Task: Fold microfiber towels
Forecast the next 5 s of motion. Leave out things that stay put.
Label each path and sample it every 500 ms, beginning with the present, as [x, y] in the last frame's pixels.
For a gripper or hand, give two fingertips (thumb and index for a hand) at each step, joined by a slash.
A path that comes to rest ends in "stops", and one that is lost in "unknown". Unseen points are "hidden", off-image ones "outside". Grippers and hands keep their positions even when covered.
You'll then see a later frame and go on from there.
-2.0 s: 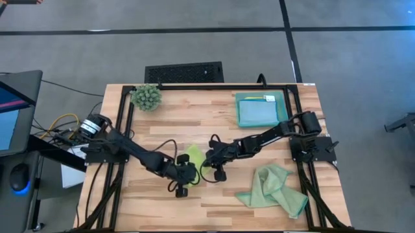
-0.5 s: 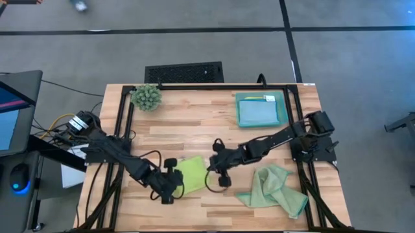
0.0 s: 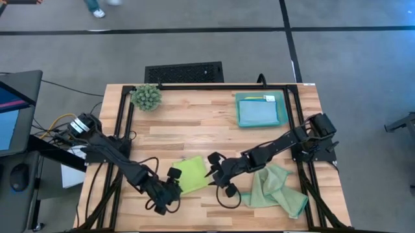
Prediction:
lime yellow towel: [191, 175] [192, 175] [191, 175] [191, 175] [191, 175] [191, 175] [191, 175] [196, 177] [198, 177] stops
robot's left gripper: [183, 192]/[180, 199] [183, 189]/[181, 198] [182, 189]/[181, 195] [182, 189]/[182, 191] [182, 189]/[182, 190] [183, 190]/[183, 191] [183, 190]/[183, 191] [187, 188]/[187, 188] [189, 184]/[189, 184] [190, 189]/[190, 189] [189, 190]/[189, 190]
robot's right gripper: [208, 185]/[205, 177] [209, 185]/[204, 176] [210, 188]/[205, 180] [209, 191]/[205, 183] [210, 187]/[206, 180] [210, 181]/[210, 181] [211, 183]/[211, 183] [212, 181]/[212, 181] [217, 182]/[217, 182] [219, 188]/[218, 187] [221, 190]/[217, 182]

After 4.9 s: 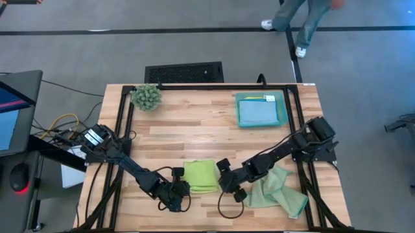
lime yellow towel: [200, 176] [199, 176] [198, 177] [200, 178] [211, 174] [241, 141] [258, 98] [260, 91] [257, 103] [256, 108] [256, 110]
hand on the left: outside outside [289, 27]/[285, 30] [306, 50]/[301, 51] [329, 100]/[324, 102] [341, 138]/[337, 141] [351, 154]/[349, 160] outside outside outside outside
hand on the right: [331, 6]/[334, 10] [342, 16]/[342, 22] [345, 38]/[344, 43] [380, 57]/[380, 62] [396, 85]/[394, 90] outside outside outside outside outside outside
robot's left gripper: [189, 190]/[189, 190] [189, 190]/[189, 190] [189, 191]/[189, 191] [189, 191]/[188, 191] [201, 193]/[201, 193] [231, 146]/[231, 146] [250, 98]/[250, 98] [247, 95]/[247, 95] [245, 111]/[245, 111] [245, 113]/[245, 113] [244, 111]/[242, 116]
robot's right gripper: [222, 188]/[218, 182] [218, 196]/[213, 187] [215, 192]/[212, 184] [213, 188]/[213, 187] [222, 180]/[222, 179] [250, 136]/[250, 136] [274, 93]/[274, 92] [273, 92]/[273, 92] [269, 110]/[269, 110] [269, 113]/[269, 112] [272, 117]/[272, 112]

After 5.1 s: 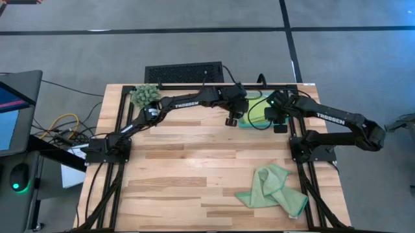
pale green towel: [273, 192] [273, 192] [273, 192] [273, 192] [273, 192] [273, 192] [273, 191] [273, 191] [269, 189] [247, 183] [232, 180]
robot's left gripper: [244, 108]/[242, 114] [225, 90]/[225, 96] [207, 98]/[207, 98] [202, 102]/[202, 102] [209, 141]/[209, 141] [230, 191]/[229, 192] [244, 192]/[240, 200] [240, 195]/[237, 202] [238, 188]/[238, 188] [212, 170]/[212, 170] [198, 184]/[198, 184]
robot's right gripper: [273, 118]/[272, 112] [268, 113]/[268, 112] [266, 122]/[266, 122] [265, 118]/[265, 118] [266, 153]/[266, 152] [273, 175]/[273, 175] [270, 182]/[270, 182] [270, 184]/[270, 183] [270, 184]/[270, 183] [260, 175]/[261, 174] [252, 184]/[252, 180]

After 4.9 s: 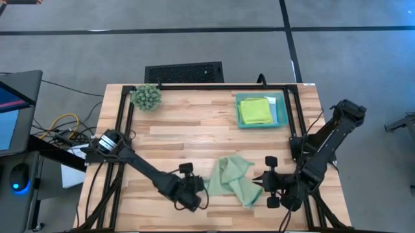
pale green towel: [232, 180] [230, 181] [230, 181] [230, 181] [228, 181] [220, 178] [216, 183] [213, 187] [210, 189] [209, 182] [209, 179]
robot's left gripper: [199, 181]/[199, 181] [198, 187]/[198, 187] [199, 188]/[199, 188] [199, 189]/[199, 189] [192, 185]/[192, 185] [176, 162]/[176, 162] [167, 123]/[167, 123] [170, 172]/[170, 172] [169, 214]/[169, 214] [167, 183]/[167, 183] [170, 176]/[170, 176]
robot's right gripper: [254, 182]/[253, 180] [247, 187]/[247, 177] [243, 167]/[245, 159] [242, 166]/[244, 160] [247, 169]/[247, 168] [261, 144]/[261, 144] [258, 107]/[258, 107] [255, 168]/[255, 168] [258, 210]/[258, 210] [248, 174]/[248, 174] [243, 161]/[243, 160]

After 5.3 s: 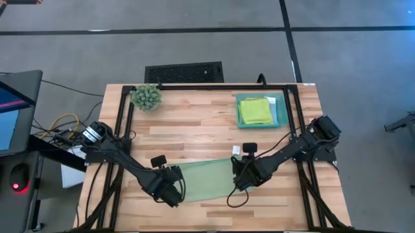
pale green towel: [209, 179] [209, 179] [209, 179] [211, 180] [213, 179] [213, 177] [212, 172] [211, 169] [212, 168] [214, 159] [214, 159]
robot's left gripper: [170, 174]/[170, 175] [172, 165]/[173, 170] [184, 171]/[184, 171] [182, 176]/[182, 176] [186, 189]/[186, 189] [177, 179]/[177, 179] [178, 210]/[178, 210] [187, 194]/[187, 194] [195, 198]/[195, 198] [204, 194]/[204, 194] [218, 199]/[218, 199]
robot's right gripper: [243, 160]/[243, 159] [243, 151]/[243, 146] [241, 176]/[242, 168] [241, 174]/[241, 174] [237, 149]/[237, 149] [233, 171]/[234, 171] [230, 158]/[230, 158] [222, 152]/[222, 152] [224, 174]/[224, 174] [225, 152]/[225, 152] [242, 168]/[242, 168]

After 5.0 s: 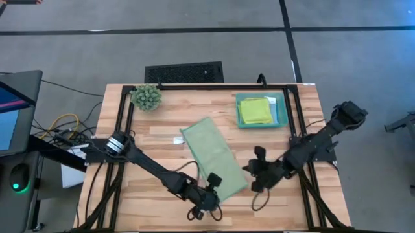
robot's left gripper: [218, 199]/[218, 199] [222, 197]/[220, 200] [220, 194]/[218, 197] [218, 195]/[218, 195] [215, 194]/[215, 194] [211, 200]/[211, 200] [209, 199]/[209, 199] [206, 202]/[205, 203] [208, 198]/[205, 204] [210, 199]/[210, 200] [210, 188]/[210, 188]
robot's right gripper: [242, 168]/[242, 168] [247, 174]/[247, 174] [247, 174]/[247, 173] [247, 174]/[247, 173] [247, 175]/[247, 174] [243, 184]/[243, 183] [238, 191]/[238, 191] [239, 192]/[239, 192] [239, 192]/[239, 192] [239, 192]/[239, 192] [234, 193]/[234, 193]

